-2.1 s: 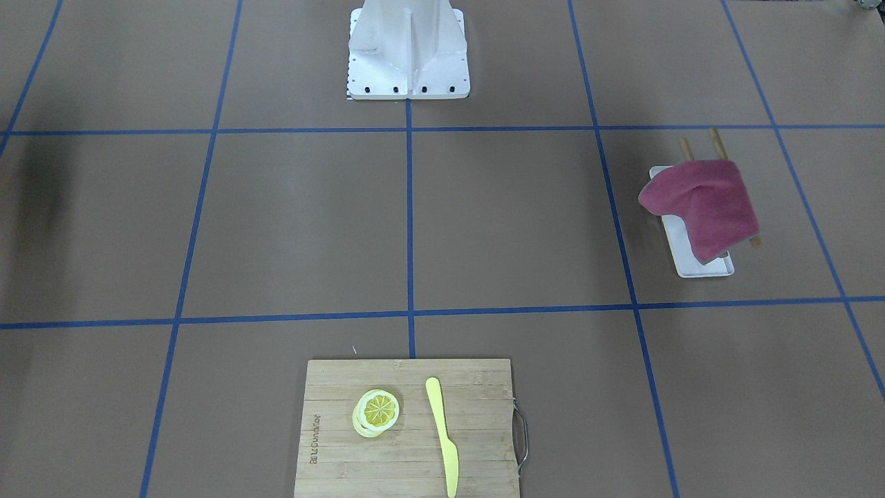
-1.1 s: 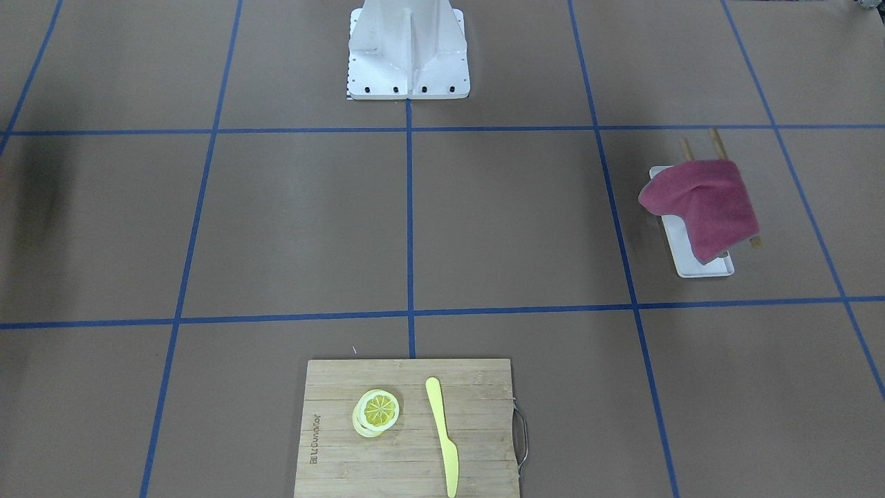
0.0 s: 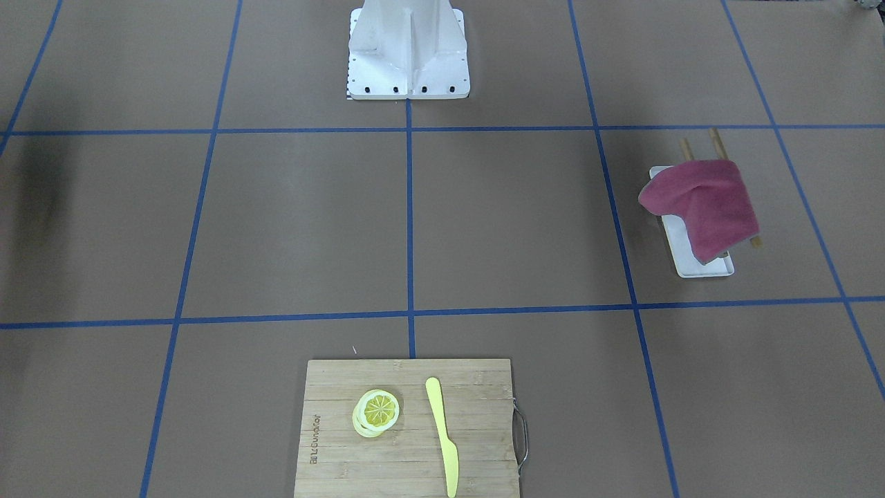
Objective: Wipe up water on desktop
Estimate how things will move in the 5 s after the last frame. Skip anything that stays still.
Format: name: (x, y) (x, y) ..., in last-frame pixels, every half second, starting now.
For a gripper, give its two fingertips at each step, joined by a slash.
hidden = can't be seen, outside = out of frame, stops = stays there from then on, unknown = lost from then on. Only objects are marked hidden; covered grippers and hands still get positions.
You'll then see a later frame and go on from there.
robot's left gripper: outside outside/(884, 191) (842, 212)/(794, 208) (793, 208)/(751, 204) (786, 192)/(752, 190) (783, 189)/(751, 187) (777, 190)/(748, 188) (772, 190)/(747, 188) (761, 190)/(753, 190) (757, 189)/(755, 189) (756, 185)/(755, 185)

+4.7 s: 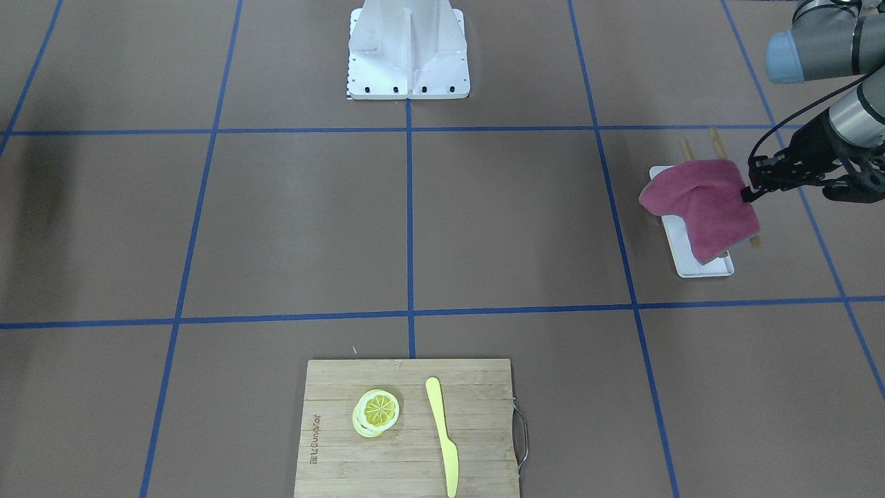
pink cloth: (707, 206) (694, 206) (681, 206) (669, 206) (591, 206) (523, 206) (492, 207) (461, 207) (436, 205) (430, 190) (422, 174)
robot's left gripper: (757, 189)/(756, 189) (750, 176)/(749, 176) (743, 163)/(742, 163) (708, 169)/(708, 169) (611, 161)/(611, 161) (540, 180)/(540, 180) (487, 190)/(487, 190) (458, 183)/(458, 183) (450, 169)/(449, 169) (444, 153)/(443, 153) (432, 138)/(432, 138)
robot's right gripper: outside outside outside outside (63, 269)/(4, 282) (155, 244)/(100, 259) (290, 196)/(239, 218) (377, 155)/(328, 182) (407, 136)/(358, 171) stops

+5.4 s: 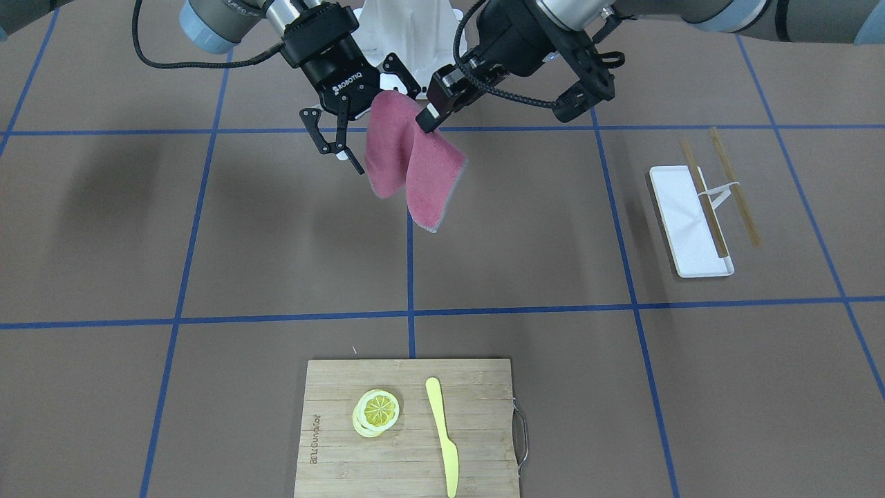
pink cloth: (415, 159) (419, 160) (419, 161) (411, 164) (402, 167) (373, 186) (338, 209) (305, 231) (285, 232) (266, 232) (254, 232)
robot's left gripper: (425, 124)/(424, 124) (424, 125)/(424, 125) (426, 128)/(426, 128) (429, 128)/(428, 128) (447, 129)/(429, 137) (543, 161)/(515, 178) (641, 186)/(618, 206) (684, 188)/(666, 208) (703, 162)/(687, 177) (704, 145)/(688, 156) (704, 143)/(689, 154)
robot's right gripper: (420, 137)/(366, 173) (419, 143)/(390, 163) (413, 142)/(400, 152) (407, 145)/(406, 146) (399, 148)/(398, 149) (349, 178)/(348, 179) (294, 215)/(293, 216) (304, 212)/(303, 213) (305, 210)/(304, 210) (261, 209)/(260, 210) (190, 217)/(189, 217)

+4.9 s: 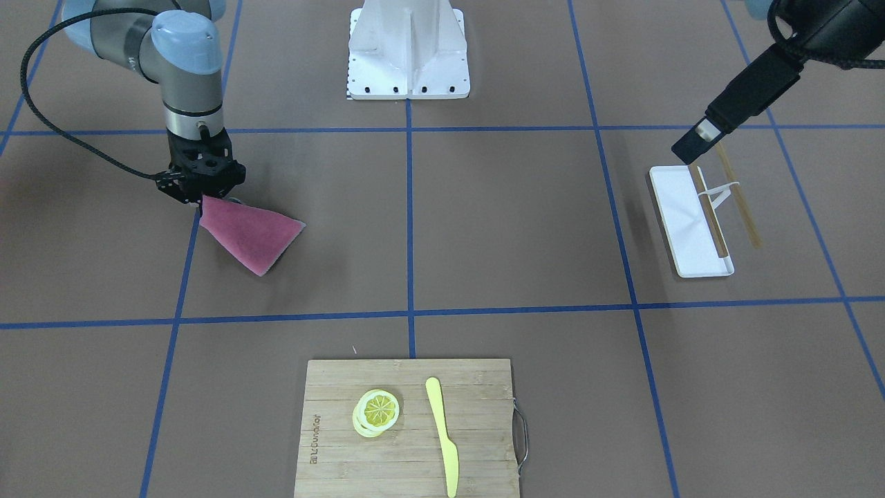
pink cloth: (252, 232) (262, 230) (272, 227) (281, 224) (308, 224) (295, 227) (249, 233) (197, 232) (156, 237) hidden hidden
robot's left gripper: (704, 144)/(689, 154) (704, 146)/(688, 157) (704, 150)/(688, 162) (704, 152)/(688, 164) (704, 150)/(687, 162) (704, 144)/(688, 154) (705, 131)/(689, 140) (706, 126)/(691, 135) (707, 126)/(691, 135) (708, 136)/(692, 147) (707, 145)/(691, 158)
robot's right gripper: (208, 215)/(207, 215) (151, 221)/(150, 221) (220, 222)/(218, 222) (299, 200)/(298, 200) (336, 198)/(335, 199) (293, 209)/(292, 209) (228, 215)/(227, 215) (172, 205)/(171, 206) (94, 217)/(92, 217) outside outside

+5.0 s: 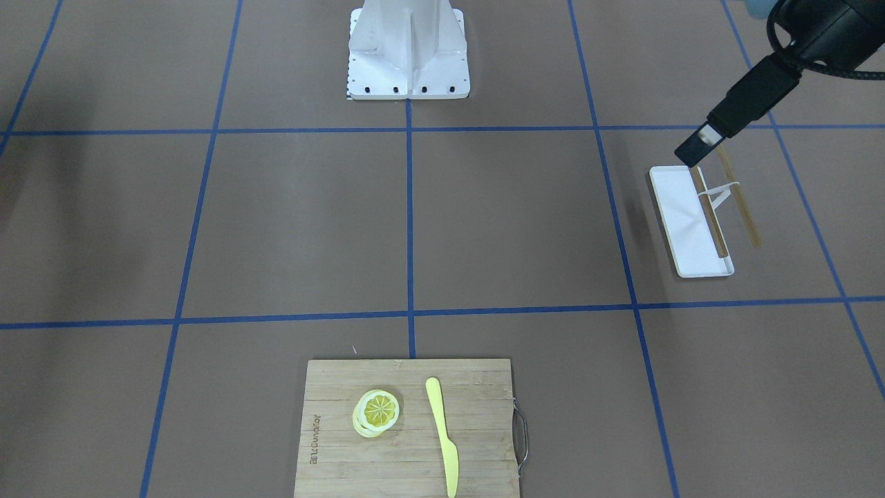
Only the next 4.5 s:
robot's left gripper: (707, 145)/(691, 158) (706, 144)/(689, 158) (706, 143)/(689, 156) (711, 146)/(694, 159) (790, 173)/(762, 183) outside outside outside outside outside

